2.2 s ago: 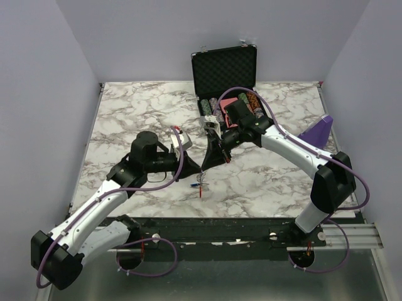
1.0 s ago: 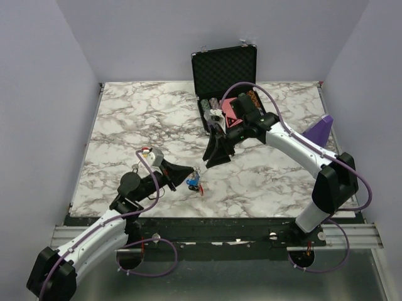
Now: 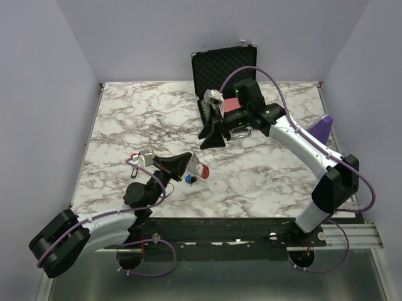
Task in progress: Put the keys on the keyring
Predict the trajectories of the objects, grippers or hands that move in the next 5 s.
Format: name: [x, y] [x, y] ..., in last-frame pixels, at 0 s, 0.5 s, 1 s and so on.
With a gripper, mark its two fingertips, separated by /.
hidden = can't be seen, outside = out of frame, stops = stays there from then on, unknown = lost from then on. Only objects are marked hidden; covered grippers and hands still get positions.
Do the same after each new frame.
keyring with keys and red tag: [197, 169] [196, 164] [195, 164] [195, 164] [194, 165] [197, 168] [203, 176] [203, 175] [199, 173] stops
robot's left gripper: [190, 152]/[190, 152] [191, 147]/[191, 147] [191, 147]/[191, 147] [190, 146]/[190, 146] [189, 146]/[189, 146] [187, 148]/[187, 148] [198, 157]/[198, 157] stops
robot's right gripper: [200, 147]/[199, 138] [196, 149]/[195, 140] [196, 145]/[196, 145] [196, 146]/[196, 146] [194, 154]/[194, 154] [204, 154]/[202, 147] [208, 162]/[205, 155] [207, 160]/[204, 156] [204, 161]/[203, 158] [204, 161]/[202, 158] [202, 159]/[202, 159]

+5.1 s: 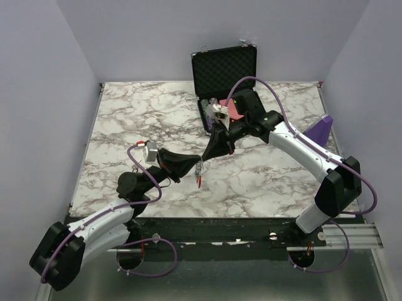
keyring with keys and red tag: [199, 173] [202, 176] [203, 180] stops
robot's left gripper: [200, 156]/[200, 156] [190, 144]/[198, 160] [195, 155]/[200, 166] [199, 160]/[201, 166] [202, 162]/[203, 166] [204, 166]/[204, 166] [202, 169]/[202, 169] [200, 169]/[200, 169] [198, 165]/[198, 165] stops
robot's right gripper: [202, 159]/[202, 159] [203, 162]/[203, 162] [204, 166]/[204, 166] [203, 165]/[203, 165] [204, 166]/[204, 166] [204, 167]/[204, 167] [204, 169]/[203, 165] [203, 168]/[201, 164] [202, 167]/[200, 163] stops

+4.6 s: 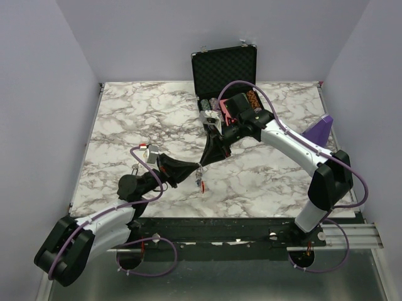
robot's left gripper: [198, 164]/[198, 164] [198, 165]/[198, 165] [199, 165]/[199, 165] [199, 164]/[199, 164] [199, 164]/[199, 164] [199, 164]/[199, 164] [195, 156]/[200, 166] [192, 155]/[198, 167] [199, 163]/[202, 168] [201, 165]/[203, 168] [202, 168]/[202, 168]

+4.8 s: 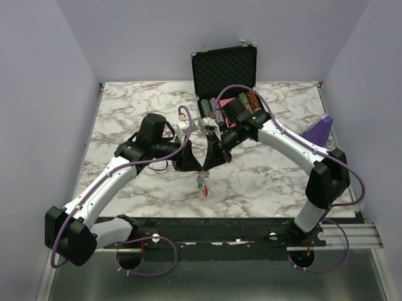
robot's left gripper: [202, 166]/[203, 168] [201, 168]/[201, 168] [201, 166]/[201, 166] [200, 164]/[200, 164] [199, 164]/[199, 164] [197, 161]/[197, 161] [197, 160]/[197, 160] [193, 156]/[198, 165] [195, 161]/[201, 171] [202, 163]/[205, 168] [203, 165]/[204, 169]

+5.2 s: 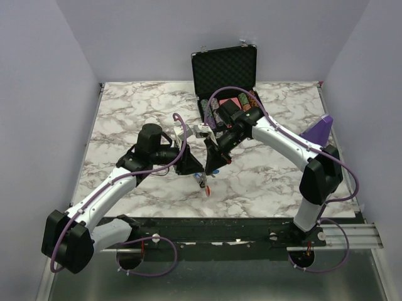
robot's left gripper: [203, 166]/[204, 168] [205, 169]/[205, 169] [201, 175]/[201, 175] [201, 169]/[201, 169] [198, 167]/[198, 167] stops
robot's right gripper: [206, 172]/[206, 172] [206, 172]/[206, 172] [207, 175]/[203, 168] [206, 173]/[202, 166] stops

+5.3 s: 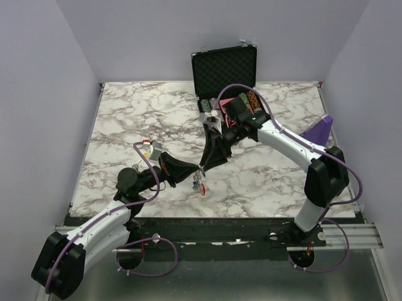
robot's left gripper: [198, 165]/[198, 165] [200, 165]/[200, 165] [200, 164]/[200, 164] [195, 154]/[201, 166] [195, 158]/[201, 166] [199, 163]/[203, 167] [203, 166]/[203, 166] [202, 168]/[203, 168] [202, 170]/[202, 170] [199, 174]/[199, 174] [197, 169]/[197, 169]

